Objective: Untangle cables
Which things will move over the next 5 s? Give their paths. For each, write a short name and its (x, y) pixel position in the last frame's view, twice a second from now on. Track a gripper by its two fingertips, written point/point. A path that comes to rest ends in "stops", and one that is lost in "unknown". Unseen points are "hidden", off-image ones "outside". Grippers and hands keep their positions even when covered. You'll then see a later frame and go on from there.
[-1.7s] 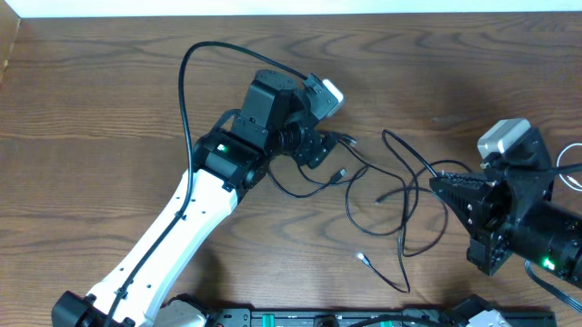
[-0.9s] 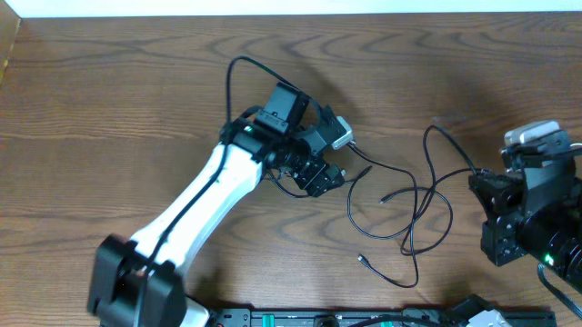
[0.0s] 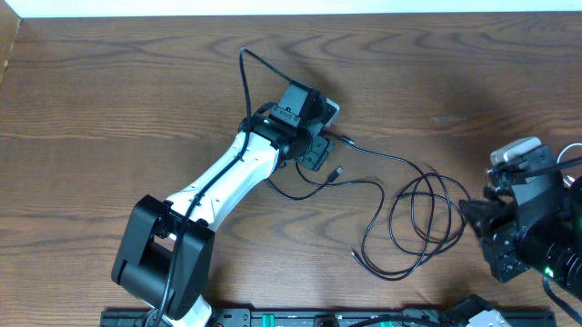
short black cable: (359, 193) (359, 193) (359, 193) (359, 193) (359, 193) (359, 192) (356, 191) (385, 155) (415, 146) (422, 154) (422, 154)
robot's left gripper: (306, 136)/(328, 151) (304, 152)/(326, 151) (247, 174)/(274, 171) (227, 201)/(258, 198) (226, 203)/(257, 200) stops
robot's right gripper: (459, 205)/(482, 193) (392, 175)/(436, 154) (344, 146)/(368, 119) (327, 145)/(347, 121) (319, 147)/(335, 128) (324, 139)/(327, 136) (324, 138)/(324, 138) (347, 61)/(347, 61) outside (461, 89)/(465, 88) (425, 111)/(479, 114)

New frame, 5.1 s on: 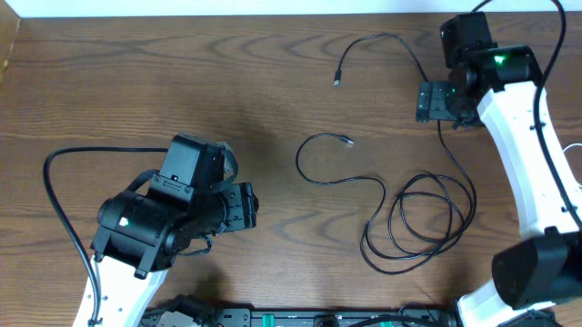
short black cable: (422, 154) (422, 154) (422, 154) (422, 154) (421, 157) (459, 77) (575, 73) (562, 144) (574, 89) (561, 148) (550, 200)
robot's right gripper: (431, 112)/(483, 117) (436, 127)/(483, 136) (430, 137)/(457, 137) (436, 129)/(446, 129) (441, 146)/(441, 146) outside outside outside outside outside outside

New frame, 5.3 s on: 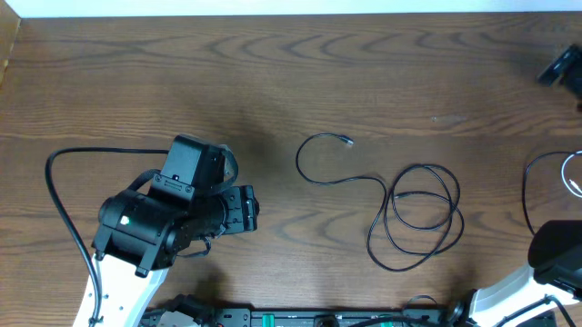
long black cable: (398, 203) (398, 203) (398, 203) (398, 203) (398, 203) (398, 203) (398, 203) (399, 204) (407, 171) (426, 87) (553, 101)
robot's right gripper: (543, 85)/outside (499, 146)/(539, 180) (416, 189)/(456, 203) (373, 210)/(413, 212) (345, 220)/(385, 213) (364, 209)/(408, 208) (367, 206)/(392, 207) (383, 205)/(383, 205) (382, 149)/(382, 149) (463, 38)/(463, 38) outside

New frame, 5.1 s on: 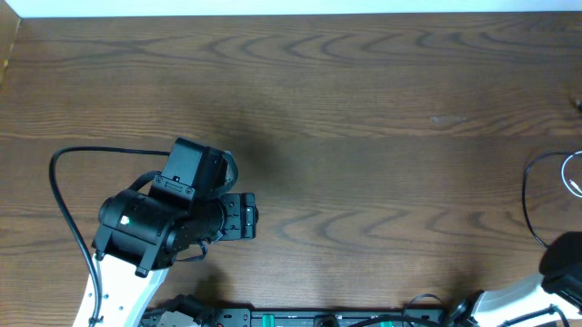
short black cable: (551, 200) (548, 213) stops
long black cable: (579, 106) (567, 136) hidden hidden hidden hidden (562, 141) stops
robot's left gripper: (217, 215)/(256, 215) (215, 219)/(256, 219) (216, 218)/(256, 217) (220, 208)/(259, 208) (210, 214)/(249, 217) (182, 239)/(223, 242) (178, 245)/(219, 248) stops
robot's right gripper: outside outside outside (480, 76)/(506, 88) (398, 105)/(423, 102) (381, 161)/(412, 140) (453, 244)/(503, 203) (510, 306)/outside outside outside (554, 324)/outside

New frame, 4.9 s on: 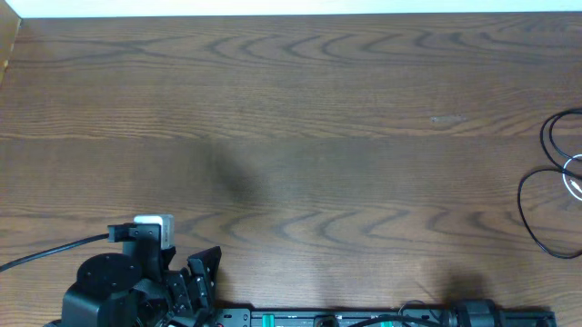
robot's left gripper: (176, 247)/(218, 250) (176, 248)/(218, 251) (175, 247)/(218, 251) (175, 247)/(218, 251) (175, 249)/(217, 253) (175, 248)/(218, 254) (175, 248)/(218, 254) (175, 245)/(218, 250) (182, 219)/(224, 224) (173, 236)/(212, 239) (180, 222)/(217, 220)
robot's right gripper: (548, 320)/outside (525, 294)/outside (476, 210)/(548, 194) (430, 183)/(482, 168) (428, 184)/(475, 178) (432, 185)/(479, 183) stops

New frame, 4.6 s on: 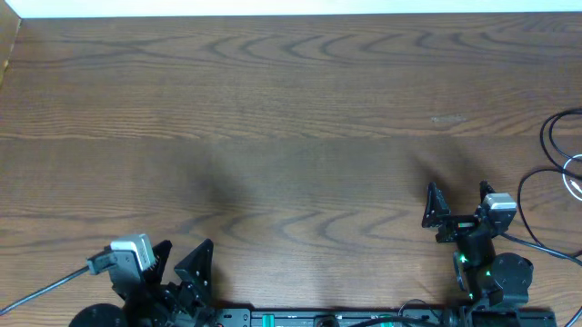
robot's left gripper: (172, 241)/(209, 243) (183, 215)/(219, 213) (185, 176)/(223, 178) (169, 175)/(209, 178) (167, 172)/(207, 174) (176, 177)/(215, 178) (182, 183)/(219, 184) stops

